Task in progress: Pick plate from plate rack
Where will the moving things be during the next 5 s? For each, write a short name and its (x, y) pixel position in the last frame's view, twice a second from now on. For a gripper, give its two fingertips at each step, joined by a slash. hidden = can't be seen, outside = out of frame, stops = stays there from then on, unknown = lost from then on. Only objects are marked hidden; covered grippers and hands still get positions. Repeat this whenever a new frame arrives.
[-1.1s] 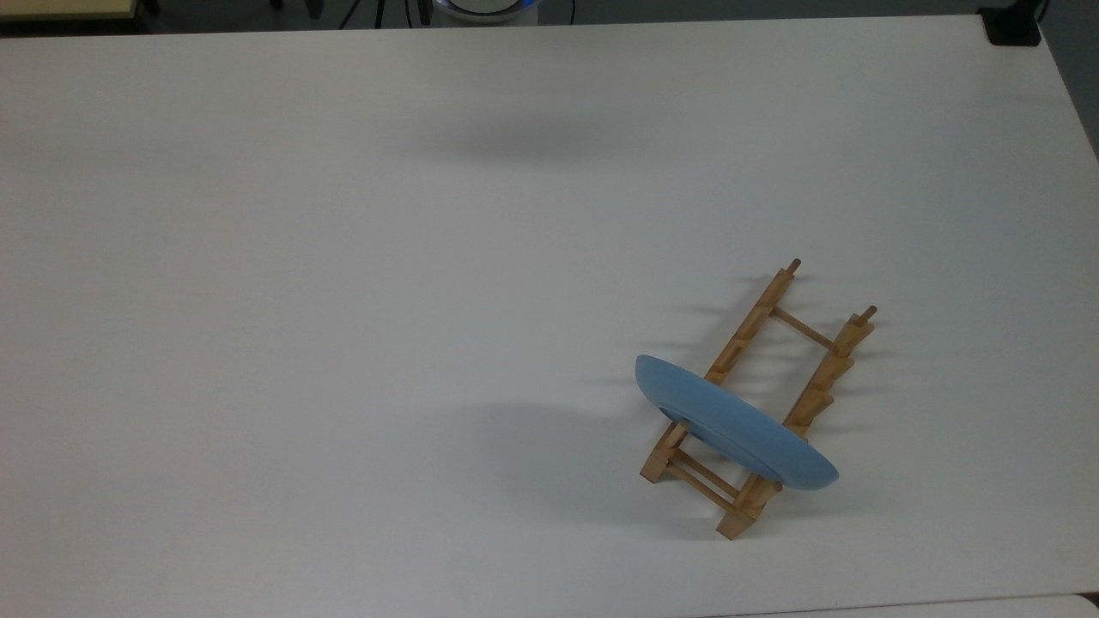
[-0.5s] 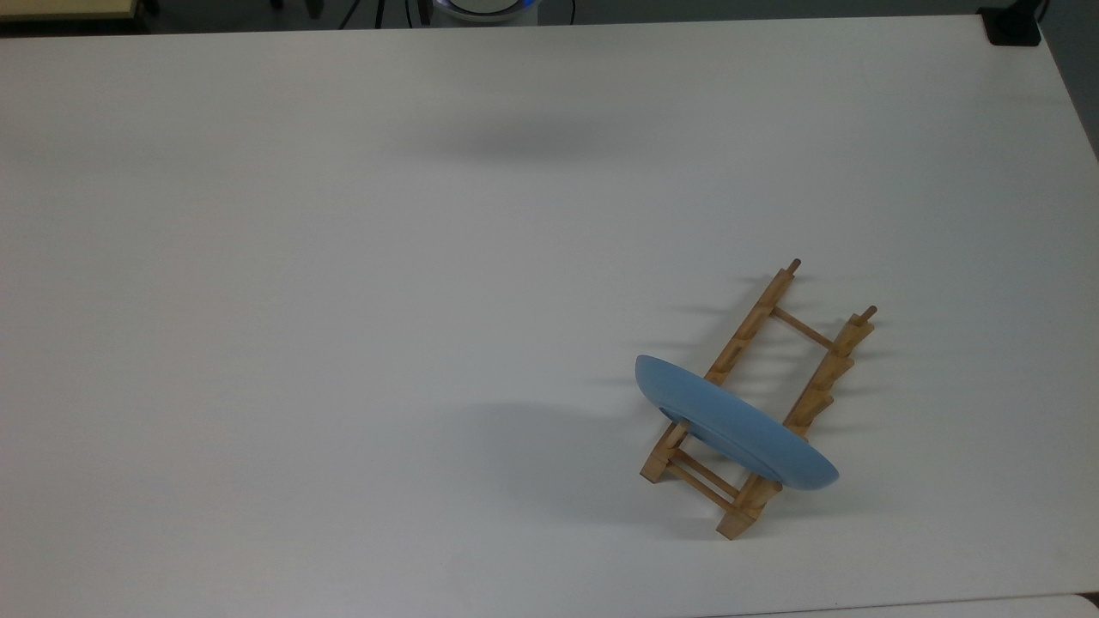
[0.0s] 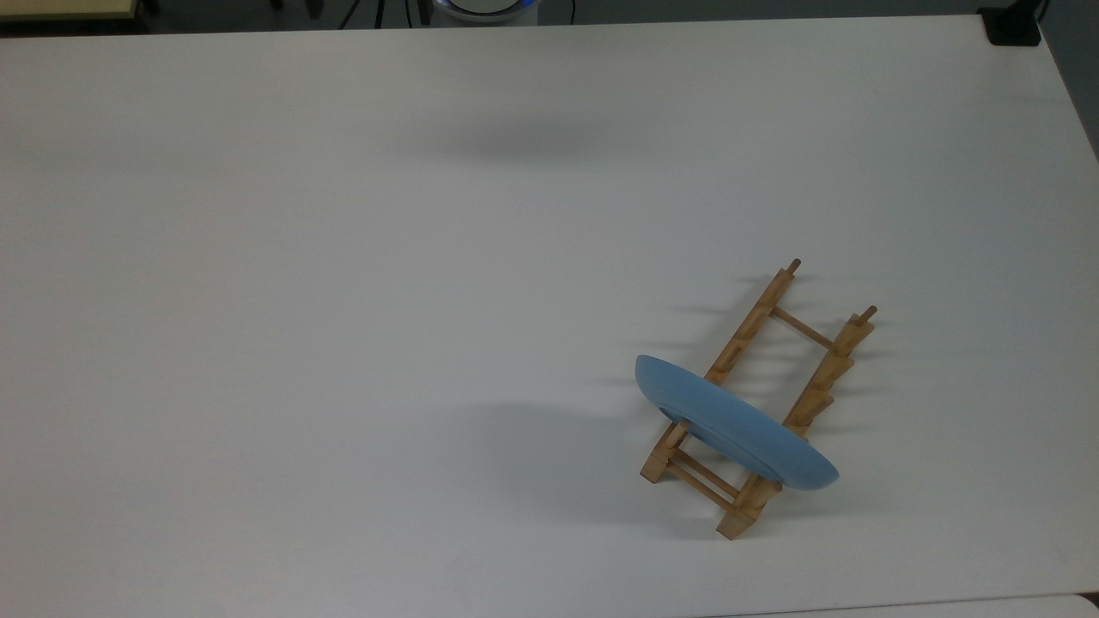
blue plate: (735, 424) (735, 424) (735, 424) (735, 424) (735, 424) (735, 424) (735, 424) (736, 424) (749, 428) (768, 433) (771, 412)
gripper: (322, 14)/(423, 21) (321, 20)/(424, 15) (312, 63)/(420, 51) (397, 160)/(512, 155) (530, 247)/(643, 248) (577, 311)/(678, 321) (592, 348)/(692, 363) (605, 367)/(696, 380) (656, 381)/(674, 383) (661, 383)/(668, 384) (671, 366)/(679, 367)

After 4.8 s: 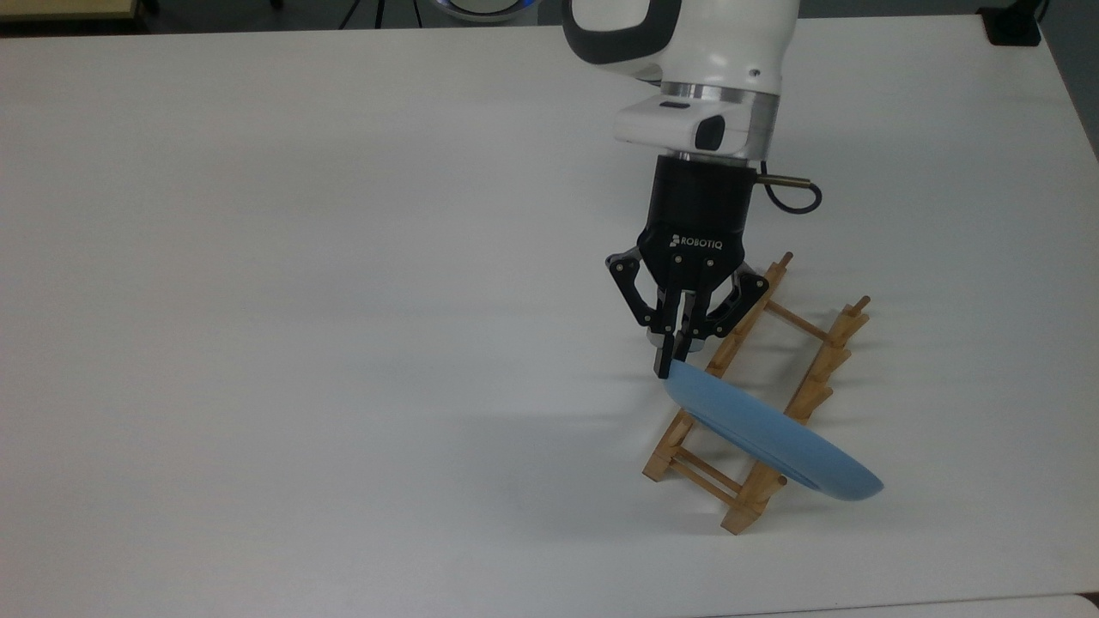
blue plate: (771, 433) (770, 387) (720, 322) (613, 212) (499, 102) (436, 123) (410, 174) (398, 199) stops
gripper: (664, 380)/(671, 381) (673, 333)/(682, 334) (600, 271)/(609, 273) (510, 165)/(518, 165) (397, 85)/(403, 84) (347, 121)/(352, 120) (327, 177)/(332, 175) (321, 209)/(325, 208) (277, 204)/(324, 196) (278, 100)/(360, 107) outside

